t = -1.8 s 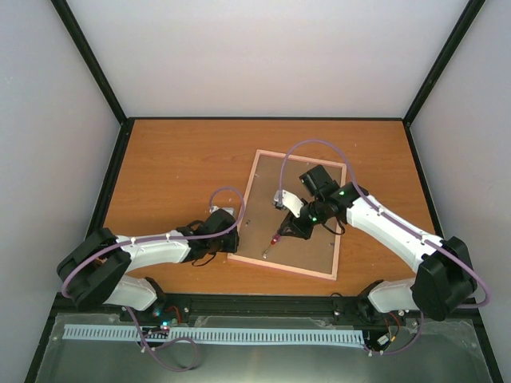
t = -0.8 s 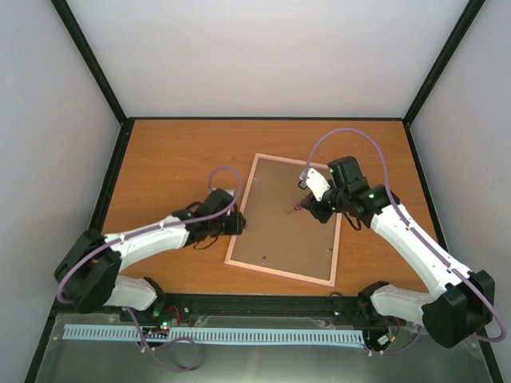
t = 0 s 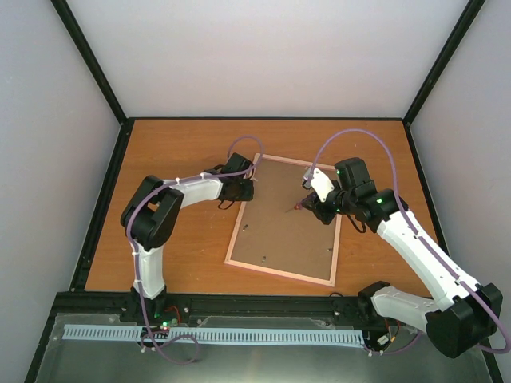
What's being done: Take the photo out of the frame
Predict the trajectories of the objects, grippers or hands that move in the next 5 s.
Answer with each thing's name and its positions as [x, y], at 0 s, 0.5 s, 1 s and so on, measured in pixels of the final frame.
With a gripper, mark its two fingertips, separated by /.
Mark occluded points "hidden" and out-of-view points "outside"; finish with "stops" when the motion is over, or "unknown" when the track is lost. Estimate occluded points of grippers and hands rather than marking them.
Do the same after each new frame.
wooden picture frame: [290, 217] [276, 227] [273, 231] stops
red and purple screwdriver: [300, 206] [291, 205] [259, 190] [250, 188] [243, 185] [243, 184] [243, 183] [243, 183] [243, 183] [246, 182] [272, 178]
robot's left gripper: [242, 193]/[248, 193] [227, 209]/[231, 208] [223, 214]/[227, 214] stops
robot's right gripper: [304, 204]/[308, 199] [295, 202]/[299, 198] [263, 184]/[266, 181] [249, 184]/[252, 181] [244, 180]/[247, 177] [245, 178]/[248, 176] [245, 178]/[248, 175] [245, 177]/[248, 174] [245, 177]/[249, 174] [247, 175]/[250, 172] [274, 172]/[279, 169]

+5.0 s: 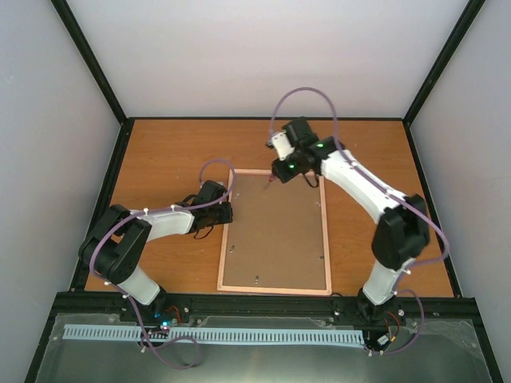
wooden picture frame: [275, 231] [275, 231] [275, 231] [275, 231] [275, 230] [274, 212] [273, 187] [276, 198] [278, 203] [283, 219] [285, 226]
red and purple screwdriver: [272, 178] [289, 195] [305, 212] [302, 220] [302, 222] [302, 222] [301, 221] [297, 215] [296, 213] [280, 210] [255, 205]
robot's left gripper: [226, 213]/[230, 213] [222, 199]/[239, 198] [255, 164]/[268, 172] [264, 165]/[273, 176] [268, 168]/[273, 175] [247, 160]/[251, 163] [213, 174]/[218, 174] [210, 204]/[215, 203] [212, 207]/[218, 206] [219, 223]/[223, 222] [219, 225]/[224, 224]
robot's right gripper: [273, 172]/[278, 169] [314, 188]/[318, 185] [313, 210]/[317, 206] [309, 219]/[311, 214] [309, 222]/[311, 217] [309, 221]/[311, 216] [309, 221]/[311, 216] [304, 214]/[306, 209] [303, 211]/[306, 206] [288, 210]/[290, 206] [255, 200]/[257, 196]

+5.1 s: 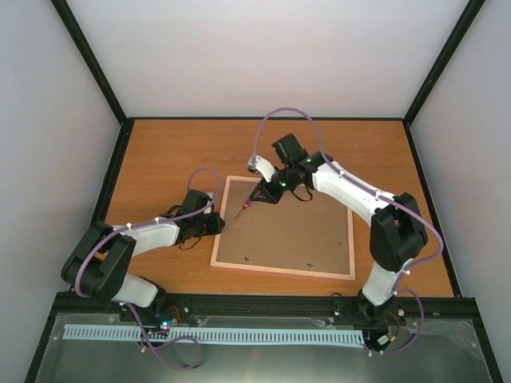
wooden picture frame: [285, 226] [285, 226] [285, 226] [285, 226] [285, 226] [283, 227] [283, 227] [284, 227] [289, 223] [292, 215] [280, 218]
red and purple screwdriver: [248, 203] [238, 198] [238, 197] [237, 196] [255, 195] [283, 205] [306, 237] [322, 261] [331, 257] hidden hidden
robot's left gripper: [219, 225]/[224, 224] [219, 225]/[223, 224] [219, 225]/[223, 224] [219, 225]/[223, 224] [219, 225]/[223, 224] [215, 227]/[223, 226] [236, 180]/[250, 181] [253, 172]/[265, 175] [251, 181]/[261, 184] [236, 203]/[246, 205] [223, 231]/[232, 231]
robot's right gripper: [251, 198]/[253, 195] [240, 192]/[243, 189] [239, 192]/[242, 189] [240, 189]/[243, 186] [255, 186]/[259, 183] [287, 200]/[290, 195] [311, 237]/[312, 231] [324, 260]/[324, 254] [332, 253]/[333, 247] [338, 225]/[340, 219] [330, 207]/[333, 201]

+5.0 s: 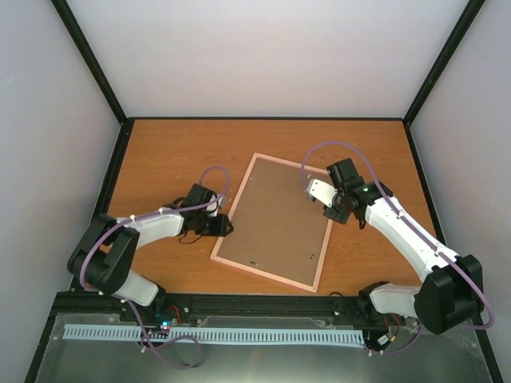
red and purple screwdriver: hidden hidden [283, 185] [264, 200] [245, 215] [241, 217] [239, 218] [239, 217] [239, 217] [241, 216] [256, 215]
robot's left gripper: [223, 229]/[233, 230] [216, 240]/[226, 238] [213, 244]/[223, 242] [217, 244]/[226, 243] stops
robot's right gripper: [331, 207]/[333, 202] [337, 186]/[341, 181] [288, 182]/[291, 177] [259, 202]/[261, 198] [248, 209]/[250, 205] [243, 212]/[245, 209] [240, 211]/[243, 207] [241, 211]/[243, 207] [242, 211]/[245, 207] [243, 211]/[245, 207] [258, 212]/[261, 207]

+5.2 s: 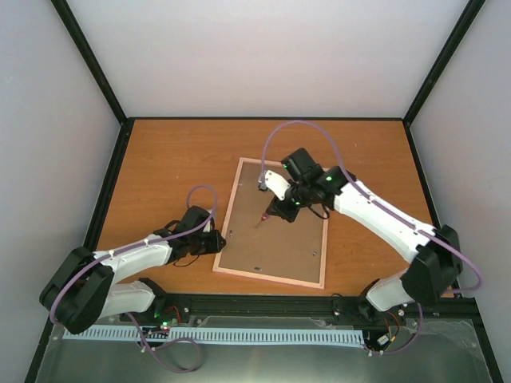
wooden picture frame: [276, 220] [276, 220] [276, 220] [273, 226] [269, 230] stops
red and purple screwdriver: [266, 215] [292, 222] [289, 217] [288, 217] [273, 192] [249, 180] [238, 189] [236, 190] [236, 183] stops
robot's left gripper: [219, 243]/[224, 242] [218, 206]/[231, 203] [227, 199]/[237, 198] [228, 203]/[232, 203] [219, 215]/[223, 214] stops
robot's right gripper: [269, 211]/[271, 207] [297, 218]/[300, 214] [296, 215]/[298, 210] [295, 216]/[298, 211] [281, 188]/[284, 184] [250, 174]/[253, 171] [239, 184]/[242, 181] [238, 185]/[241, 182] [238, 177]/[241, 174] [238, 180]/[241, 177] [239, 182]/[242, 179]

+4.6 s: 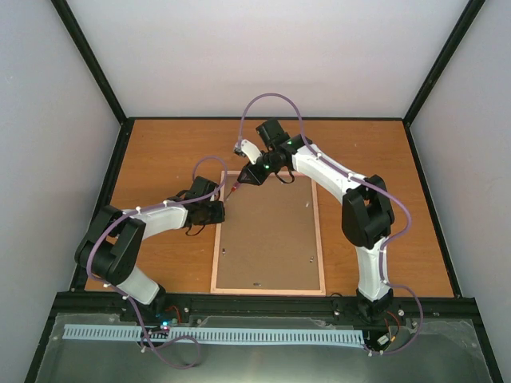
red and purple screwdriver: [236, 185] [239, 182] [242, 179] [248, 175] [290, 177] [306, 194] [296, 213] [291, 221] [267, 216] [232, 217] [189, 223]
robot's left gripper: [219, 215]/[223, 215] [219, 215]/[223, 215] [218, 216]/[223, 215] [219, 215]/[223, 215] [217, 212]/[227, 211] [234, 186]/[244, 189] [274, 212]/[282, 224] [286, 224]/[289, 231] [280, 227]/[281, 230] [206, 215]/[209, 215] [188, 226]/[191, 225]
robot's right gripper: [238, 181]/[241, 178] [240, 182]/[242, 178] [239, 179]/[242, 176] [251, 168]/[255, 165] [301, 172]/[305, 169] [315, 189]/[319, 186] [303, 214]/[304, 210] [301, 219]/[302, 214] [300, 220]/[303, 209] stops

